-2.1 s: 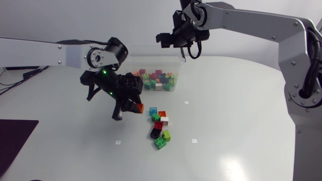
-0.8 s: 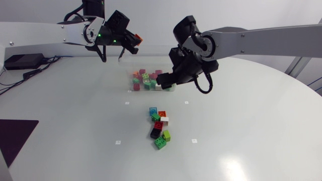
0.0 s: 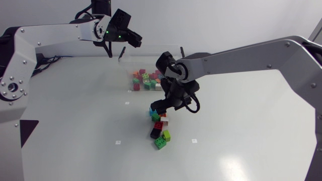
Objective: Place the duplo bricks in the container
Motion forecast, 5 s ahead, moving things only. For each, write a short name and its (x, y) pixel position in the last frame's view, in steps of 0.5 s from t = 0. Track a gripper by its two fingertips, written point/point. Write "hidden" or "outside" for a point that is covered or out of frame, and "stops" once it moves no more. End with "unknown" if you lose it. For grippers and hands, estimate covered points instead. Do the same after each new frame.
orange duplo brick: (162, 114) (162, 114) (162, 114) (163, 114) (165, 112) (170, 108) (177, 97) (187, 82) (195, 71) (189, 64) (179, 58)
translucent blue duplo brick: (153, 111) (153, 111) (153, 111) (153, 112) (153, 112) (153, 111) (153, 111) (153, 111) (153, 111) (150, 102) (146, 92)
dark green duplo brick: (156, 118) (156, 118) (156, 118) (154, 118) (150, 122) (148, 125) stops
robot's left gripper: (134, 35)/(143, 41) (133, 34)/(147, 44) (121, 35)/(137, 46) (119, 42)/(134, 54) (116, 50)/(131, 65) (126, 74)/(135, 93) (139, 100)/(142, 118) (149, 101)/(150, 118) (153, 106)/(154, 122) (152, 113)/(152, 119) (143, 98)/(143, 104)
robot's right gripper: (161, 117)/(176, 111) (160, 116)/(175, 111) (158, 117)/(173, 112) (155, 116)/(169, 112) (162, 117)/(172, 114) (167, 114)/(173, 112) (174, 101)/(181, 100) (183, 87)/(190, 86) (192, 76)/(199, 76) (185, 58)/(192, 58) (172, 57)/(178, 57)

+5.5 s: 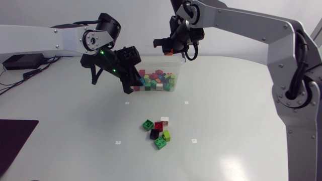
orange duplo brick: (169, 51) (168, 69) (168, 82) hidden (168, 82) hidden hidden hidden hidden (168, 82) (168, 82)
translucent blue duplo brick: (141, 81) (140, 59) (138, 38) (139, 40) (140, 76) stops
white duplo brick: (165, 121) (165, 121) (165, 121) (165, 121) (165, 121) (165, 121) (165, 121) (165, 121) (171, 118) (178, 108) (186, 93)
robot's left gripper: (140, 81)/(142, 87) (138, 62)/(141, 67) (135, 39)/(140, 43) (137, 41)/(142, 44) (135, 41)/(146, 47) (121, 33)/(137, 40) (109, 38)/(127, 46) (99, 36)/(119, 47) (119, 75)/(128, 97) (139, 106)/(136, 130) (147, 118)/(141, 139)
robot's right gripper: (165, 55)/(171, 55) (160, 58)/(175, 57) (165, 66)/(183, 63) (168, 90)/(186, 86) (163, 107)/(180, 102) (158, 122)/(175, 118) (156, 124)/(174, 122) (159, 124)/(170, 123) (165, 121)/(172, 121) (175, 109)/(182, 110) (182, 93)/(189, 94)

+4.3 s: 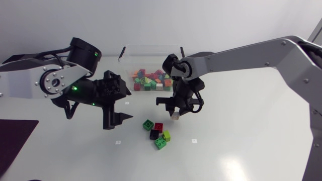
white duplo brick: (175, 116) (183, 98) (187, 87) (183, 77) (177, 65) (171, 59) (167, 69) (165, 73) (168, 72) stops
dark green duplo brick: (148, 125) (148, 125) (148, 125) (147, 127) (144, 122) (139, 103) (141, 81) (142, 61) (143, 49) (144, 52) (145, 70)
robot's left gripper: (131, 96)/(132, 120) (143, 117)/(138, 139) (150, 118)/(143, 137) (149, 124)/(145, 132) (142, 123)/(139, 130) (138, 104)/(136, 112) (140, 84)/(141, 92) (139, 60)/(142, 66) (140, 51)/(145, 55) (142, 44)/(146, 48) (139, 45)/(150, 52)
robot's right gripper: (172, 117)/(179, 117) (180, 98)/(187, 99) (183, 88)/(190, 89) (181, 77)/(188, 78) (173, 65)/(180, 66) (168, 56)/(175, 58) (163, 54)/(169, 55) (163, 51)/(177, 52) (169, 53)/(187, 53) (165, 85)/(183, 82) (160, 118)/(178, 111)

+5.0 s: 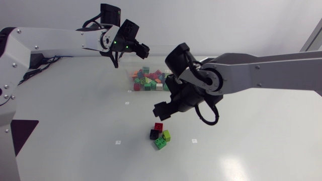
black duplo brick: (154, 134) (154, 134) (154, 134) (154, 134) (154, 134) (154, 134) (154, 134) (154, 134) (154, 134) (150, 132) (144, 127)
lime duplo brick: (166, 135) hidden (166, 135) (166, 136) (170, 136) (175, 137) (180, 137) (181, 137) (181, 137) hidden hidden
robot's left gripper: (139, 45)/(150, 52) (124, 27)/(141, 37) (116, 47)/(129, 65) (116, 62)/(126, 83) (124, 83)/(129, 106) (138, 109)/(138, 132) (148, 128)/(145, 149) (154, 127)/(151, 146) (154, 130)/(153, 144) (150, 136)/(148, 144) (144, 128)/(143, 135)
robot's right gripper: (160, 118)/(178, 111) (165, 139)/(181, 128) (161, 140)/(176, 130) (161, 138)/(175, 128) (164, 137)/(176, 129) (172, 137)/(178, 133) (184, 121)/(189, 119) (186, 118)/(193, 115) (179, 138)/(194, 128) (177, 138)/(192, 128) (174, 144)/(188, 132)

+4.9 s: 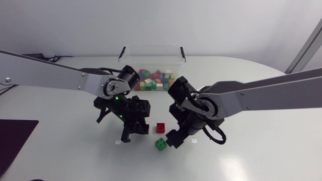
black duplo brick: (144, 129) (140, 117) (141, 92) (141, 75) (140, 58) (140, 50) (139, 71) (138, 80) (138, 80) (138, 80) hidden
lime duplo brick: hidden hidden hidden hidden hidden (173, 70) (168, 58) (167, 63) (168, 77) stops
robot's left gripper: (145, 129)/(143, 136) (140, 116)/(139, 124) (141, 92)/(141, 99) (142, 60)/(145, 66) (137, 48)/(142, 52) (136, 45)/(145, 50) (122, 35)/(138, 45) (120, 59)/(133, 76) (136, 91)/(142, 113) (141, 112)/(143, 134) (151, 112)/(150, 131)
robot's right gripper: (174, 143)/(188, 131) (175, 144)/(187, 134) (178, 141)/(184, 136) (182, 117)/(189, 114) (175, 89)/(182, 86) (167, 69)/(174, 67) (164, 57)/(170, 56) (163, 55)/(170, 54) (160, 57)/(176, 54) (181, 56)/(201, 52) (189, 102)/(206, 93)

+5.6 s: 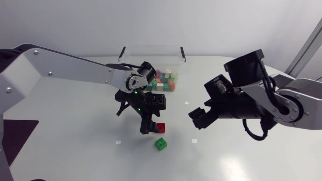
red duplo brick: (160, 128) (160, 128) (160, 127) (157, 123) (145, 107) (128, 91) (123, 90) (122, 87) (123, 68) (130, 55) (134, 47)
green duplo brick: (161, 144) (161, 144) (161, 144) (161, 144) (161, 144) hidden (161, 144) (163, 141) (168, 128) (174, 103) (177, 87)
robot's left gripper: (159, 118)/(158, 135) (160, 122)/(159, 137) (160, 125)/(160, 137) (158, 124)/(159, 130) (145, 106)/(146, 112) (126, 90)/(129, 96) (121, 91)/(124, 97) (121, 90)/(123, 96) (120, 64)/(124, 69) (127, 50)/(132, 54) (131, 43)/(140, 48)
robot's right gripper: (188, 118)/(205, 106) (189, 119)/(206, 108) (187, 122)/(204, 110) (177, 137)/(193, 121) (163, 147)/(179, 133) (155, 148)/(171, 135) (156, 149)/(169, 138) (159, 148)/(167, 141) (165, 134)/(172, 130) (171, 97)/(178, 94) (174, 81)/(181, 79)

